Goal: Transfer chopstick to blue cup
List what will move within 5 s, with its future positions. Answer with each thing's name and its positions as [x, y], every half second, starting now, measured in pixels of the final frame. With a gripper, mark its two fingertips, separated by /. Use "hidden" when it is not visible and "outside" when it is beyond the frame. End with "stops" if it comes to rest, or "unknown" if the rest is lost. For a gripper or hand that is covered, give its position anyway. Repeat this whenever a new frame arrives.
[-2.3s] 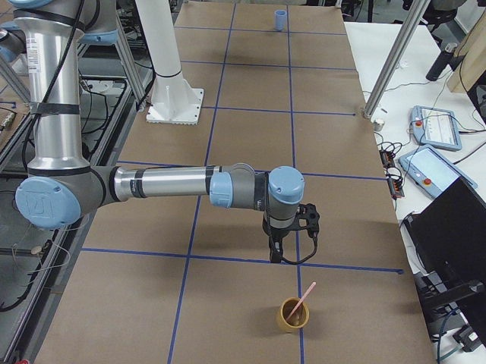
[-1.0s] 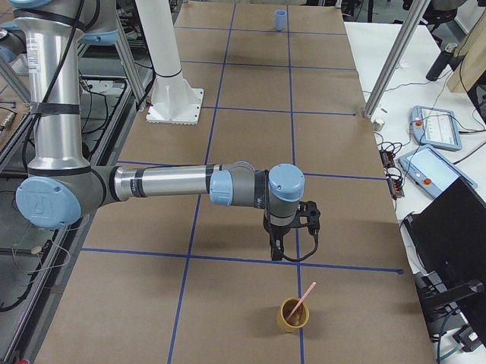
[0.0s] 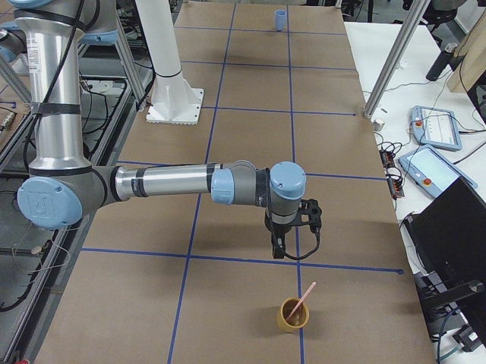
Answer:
blue cup: [280, 20] [280, 20] [280, 20] [280, 20] [280, 20] [280, 20] [280, 20] [280, 20] [280, 20] [287, 15] [294, 11]
robot's left gripper: outside outside outside outside outside/[279, 7] [282, 10]/[281, 17] [281, 13]/[280, 20] [280, 17]/[279, 24] [279, 21]/[278, 25] [278, 22]/[278, 23] [291, 15]/[291, 16]

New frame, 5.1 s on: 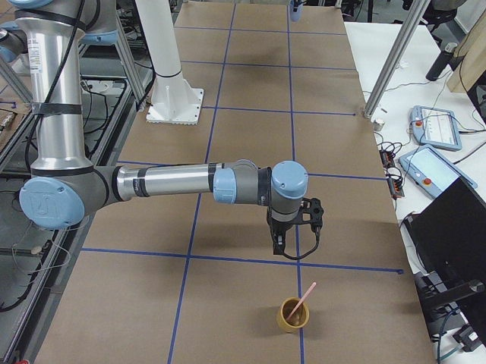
blue cup: [295, 11] [289, 40] [284, 70] [282, 83] [280, 93] [279, 102] stops
robot's left gripper: [294, 15]/[294, 15] [294, 41]/[294, 42] [285, 72]/[285, 73] [285, 95]/[286, 95] [281, 100]/[281, 101] [279, 95]/[281, 102] [284, 77]/[289, 86] [287, 68]/[291, 77] stops
robot's right gripper: [277, 223]/[277, 250] [277, 219]/[277, 246] [276, 216]/[277, 243] [274, 210]/[275, 237] [274, 209]/[276, 236] [275, 209]/[277, 235] [273, 214]/[276, 240] [270, 246]/[281, 272] [281, 271]/[298, 298] [291, 274]/[310, 300] [290, 279]/[310, 304]

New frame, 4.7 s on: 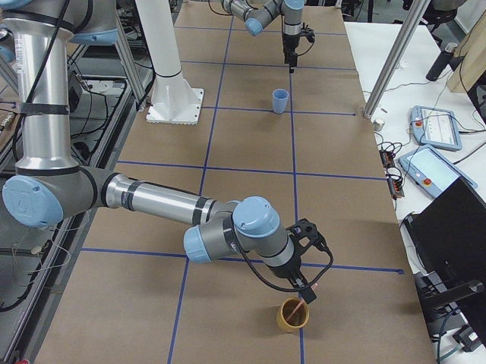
pink chopstick: [301, 303] [301, 303] [301, 303] [301, 303] [301, 303] [301, 303] [304, 304] [305, 306] [298, 315] [306, 303] [329, 269]
yellow-brown cup: [292, 315] [292, 315] [292, 315] [292, 315] [292, 315] [293, 315] [296, 319] [299, 324] [295, 333] [293, 338] [293, 338]
robot's right gripper: [291, 273]/[310, 299] [289, 280]/[308, 306] [296, 278]/[316, 302] [301, 280]/[321, 303] [301, 284]/[319, 304] [308, 291]/[314, 298] [312, 291]/[314, 293] [312, 289]/[314, 291] [303, 300]/[305, 302] [304, 300]/[306, 303] [319, 280]/[321, 282]

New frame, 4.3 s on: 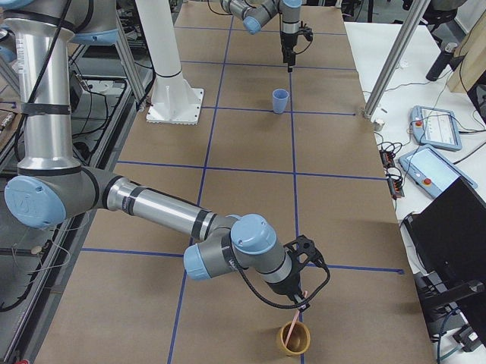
pink chopstick: [295, 320] [318, 285] [341, 251] [364, 216] [345, 152] [322, 99] [301, 77] [294, 83] [288, 87] [285, 88] [284, 91]
robot's left gripper: [285, 66]/[289, 74] [285, 66]/[289, 74] [284, 67]/[288, 75] [285, 65]/[289, 72] [296, 42]/[299, 49] [300, 25]/[302, 32] stops
robot's right gripper: [302, 302]/[303, 305] [309, 292]/[311, 295] [337, 263]/[339, 266] [375, 189]/[377, 191] [357, 131]/[358, 133] [332, 86]/[332, 88] [311, 64]/[311, 66] [301, 71]/[301, 73] [299, 78]/[299, 79] [293, 79]/[293, 80] [292, 75]/[292, 81]

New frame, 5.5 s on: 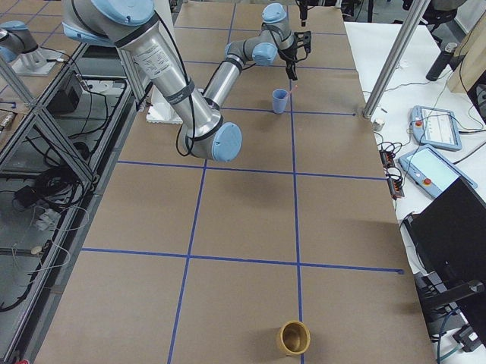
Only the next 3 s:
robot's left gripper: [302, 22]/[303, 29] [303, 9]/[302, 17] outside/[296, 3] outside outside/[280, 2] outside/[276, 0] outside
robot's right gripper: [296, 65]/[296, 81] [312, 79]/[312, 96] [313, 150]/[317, 171] [300, 225]/[303, 252] [285, 245]/[284, 275] [284, 244]/[282, 274] [285, 242]/[283, 271]

